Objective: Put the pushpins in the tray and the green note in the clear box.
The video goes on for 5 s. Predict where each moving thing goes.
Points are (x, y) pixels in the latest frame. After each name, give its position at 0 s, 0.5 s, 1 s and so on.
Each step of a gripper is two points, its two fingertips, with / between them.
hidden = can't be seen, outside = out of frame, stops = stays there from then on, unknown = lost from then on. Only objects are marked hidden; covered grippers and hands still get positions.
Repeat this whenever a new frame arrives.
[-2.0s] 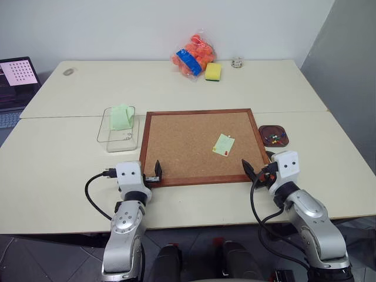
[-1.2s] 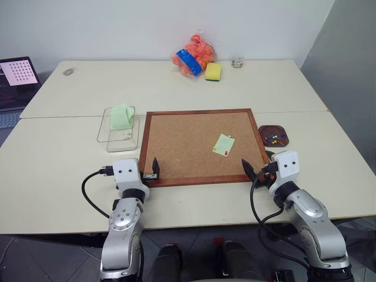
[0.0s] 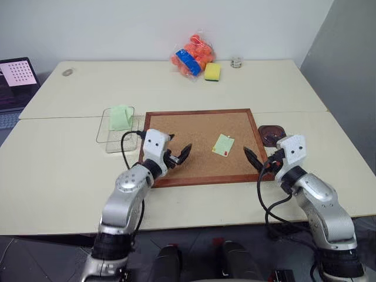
left gripper: (175, 135)/(192, 143) (195, 150)/(198, 153) (199, 152)/(200, 154) stops
right gripper: (244, 147)/(268, 136) (230, 134)/(250, 123) (219, 137)/(236, 127) (221, 137)/(232, 132) (226, 136)/(230, 133) (240, 129)/(242, 128) (273, 118)/(274, 116) (272, 130)/(274, 129) (269, 132)/(279, 129) (266, 132)/(280, 129) (267, 113)/(293, 111)

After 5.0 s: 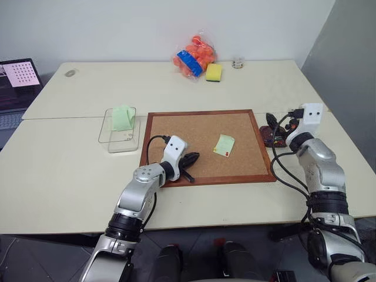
right gripper: (267, 113)/(293, 111) (217, 155)/(231, 138) (216, 159)/(228, 147) (220, 156)/(224, 151) (227, 146)/(229, 145) (251, 120)/(253, 118) (266, 128)/(268, 126) (266, 129)/(271, 127) (264, 131)/(275, 126) (263, 132)/(277, 126) (254, 132)/(269, 123)

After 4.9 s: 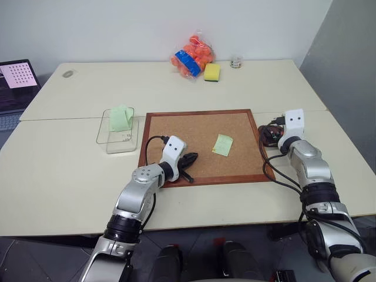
green paper note: (223, 145) (223, 145) (223, 145) (224, 145) (224, 144) hidden (233, 157) (229, 145) (223, 133) (217, 143) (224, 148)
left gripper: (197, 153)/(198, 155) (197, 153)/(198, 155) (197, 153)/(199, 155) (198, 153)/(199, 155) (198, 153)/(200, 155) (203, 149)/(204, 151) (211, 143)/(213, 144) (211, 145)/(214, 146) (211, 145)/(213, 146) (221, 137)/(223, 139) (220, 140)/(222, 141)
right gripper: (261, 129)/(278, 122) (222, 143)/(236, 130) (202, 153)/(215, 141) (206, 150)/(214, 143) (210, 147)/(213, 144) (215, 142)/(217, 139) (217, 154)/(217, 151) (222, 139)/(223, 135) (226, 120)/(228, 117) (217, 126)/(219, 123) (218, 129)/(220, 126)

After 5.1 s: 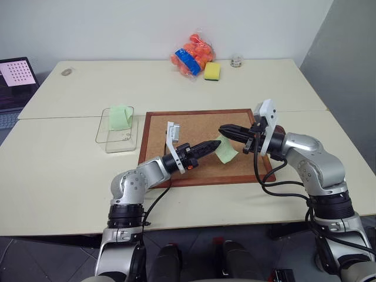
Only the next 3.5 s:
green paper note: (226, 149) (229, 146) (221, 133) (226, 142) (226, 143) (223, 142) (160, 109) (116, 115)
left gripper: (220, 140)/(222, 142) (221, 145)/(223, 146) (213, 134)/(215, 135) (219, 142)/(220, 143) (219, 143)/(221, 144) (216, 142)/(218, 143) (155, 110)/(156, 110) (112, 118)/(114, 118)
right gripper: (219, 130)/(220, 126) (219, 129)/(221, 125) (222, 122)/(223, 119) (265, 124)/(267, 122) (270, 122)/(280, 121) (266, 119)/(288, 119) (228, 127)/(246, 110) (202, 136)/(218, 116)

